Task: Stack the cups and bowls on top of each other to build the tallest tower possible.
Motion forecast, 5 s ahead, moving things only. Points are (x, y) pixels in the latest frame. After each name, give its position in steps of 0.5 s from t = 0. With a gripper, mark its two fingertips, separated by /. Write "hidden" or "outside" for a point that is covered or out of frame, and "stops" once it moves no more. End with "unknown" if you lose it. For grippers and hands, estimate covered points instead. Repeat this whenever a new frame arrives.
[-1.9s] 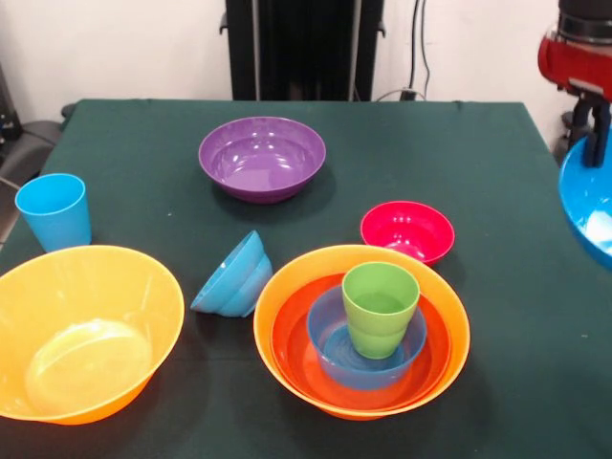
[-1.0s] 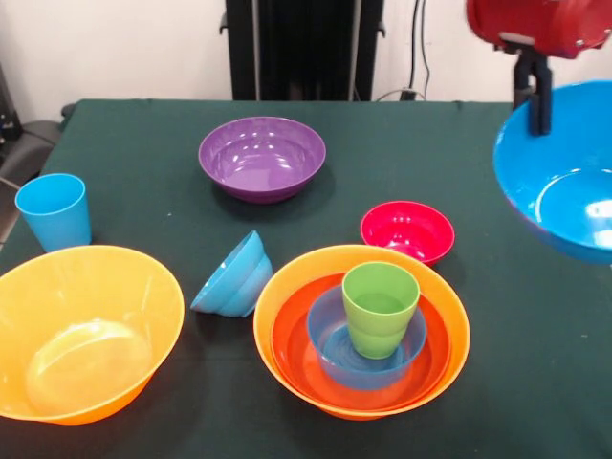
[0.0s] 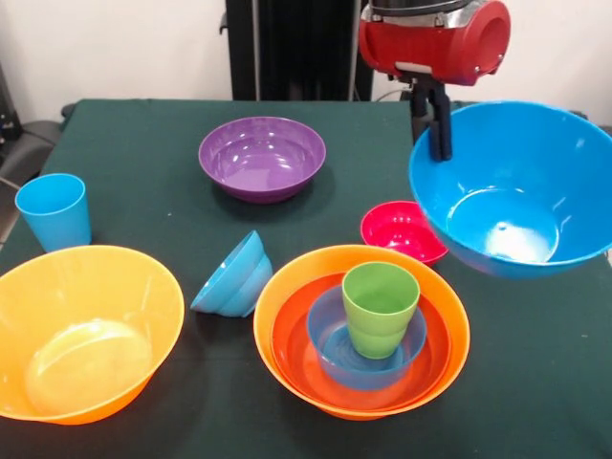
large blue bowl: (518, 189) (516, 185) (519, 173) (502, 173) (474, 180) (459, 185) (437, 199) (422, 210) (419, 215) (417, 234) (414, 240)
gripper: (435, 160)/(435, 160) (424, 164)/(424, 164) (429, 142)/(429, 142) (412, 144)/(412, 144) (374, 153)/(374, 153) (364, 157)/(364, 157) (341, 172)/(341, 172) (328, 182)/(328, 182) (322, 185)/(322, 185) (325, 210)/(325, 210) (327, 215)/(327, 215)

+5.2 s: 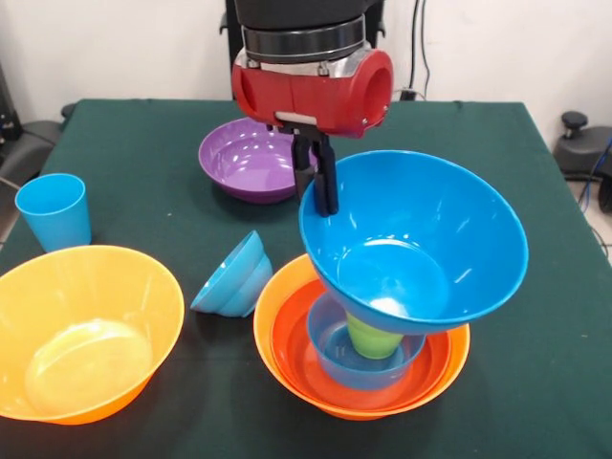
large blue bowl: (413, 242) (397, 238) (388, 233) (410, 229) (434, 228) (441, 227) (433, 229) (424, 230) (429, 229) (412, 230) (386, 231)
gripper: (324, 216)/(324, 216) (304, 216)/(304, 216) (298, 210)/(298, 210) (318, 210)/(318, 210) (342, 211)/(342, 211) (350, 210)/(350, 210) (344, 212)/(344, 212) (332, 213)/(332, 213) (340, 213)/(340, 213) (327, 213)/(327, 213) (298, 213)/(298, 213)

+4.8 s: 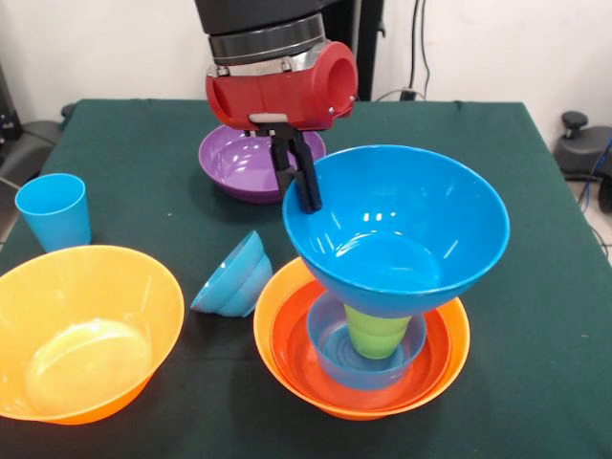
large blue bowl: (396, 230) (377, 231) (377, 231) (379, 231) (381, 230) (383, 229) (383, 229) (391, 229) stops
gripper: (307, 213)/(307, 213) (290, 213)/(290, 213) (290, 214)/(290, 214) (291, 214)/(291, 214) (295, 213)/(295, 213) (297, 213)/(297, 213) (298, 213)/(298, 213) (305, 213)/(305, 213) stops

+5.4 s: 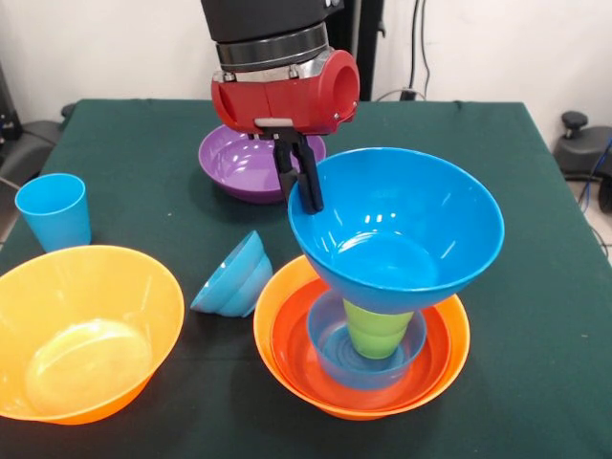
large blue bowl: (396, 229) (395, 230) (365, 322) (363, 332) stops
gripper: (309, 214)/(309, 214) (308, 214)/(308, 214) (328, 216)/(293, 213) (339, 216)/(296, 213) (345, 215)/(301, 213) (349, 215)/(305, 213) (388, 219)/(340, 217) (405, 228)/(354, 227) (394, 261)/(340, 257) (351, 260)/(303, 250) (313, 255)/(270, 243)

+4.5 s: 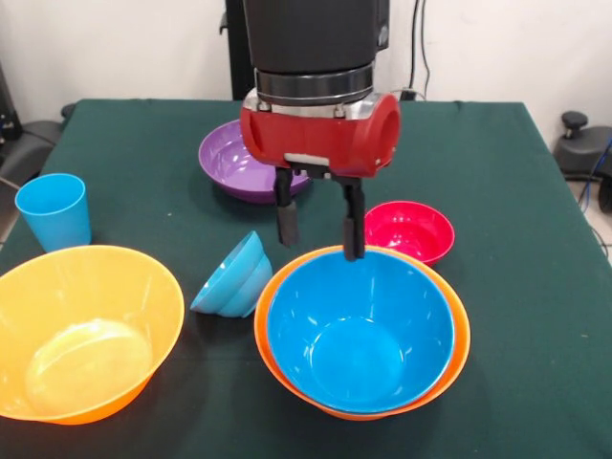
gripper: (350, 260)/(302, 250) (312, 255)/(270, 243) (293, 259)/(253, 245) (318, 282)/(280, 268) (330, 280)/(293, 267) (327, 264)/(288, 251) (326, 251)/(285, 238) (335, 251)/(294, 237) (351, 255)/(309, 242) (347, 262)/(305, 249) (351, 278)/(310, 265)

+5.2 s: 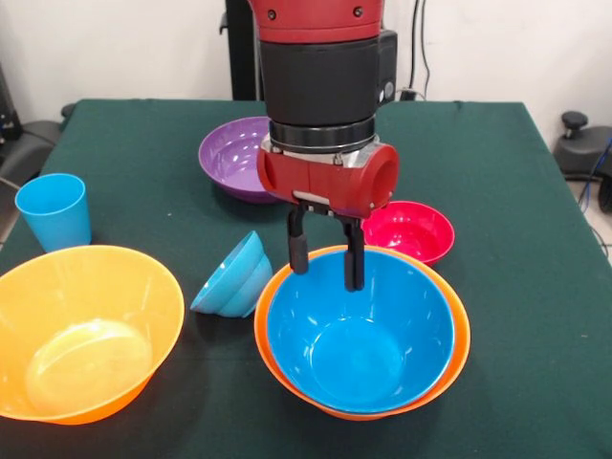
large blue bowl: (361, 331) (361, 331) (361, 331) (361, 331) (361, 331) (361, 331) (361, 331) (361, 331) (361, 331) (375, 331) (375, 331)
gripper: (350, 289)/(310, 276) (352, 299)/(314, 285) (347, 298)/(310, 284) (332, 293)/(295, 279) (326, 290)/(290, 275) (328, 288)/(292, 274) (328, 293)/(293, 278) (326, 296)/(292, 282) (328, 294)/(294, 279) (312, 287)/(312, 287) (312, 287)/(312, 287)

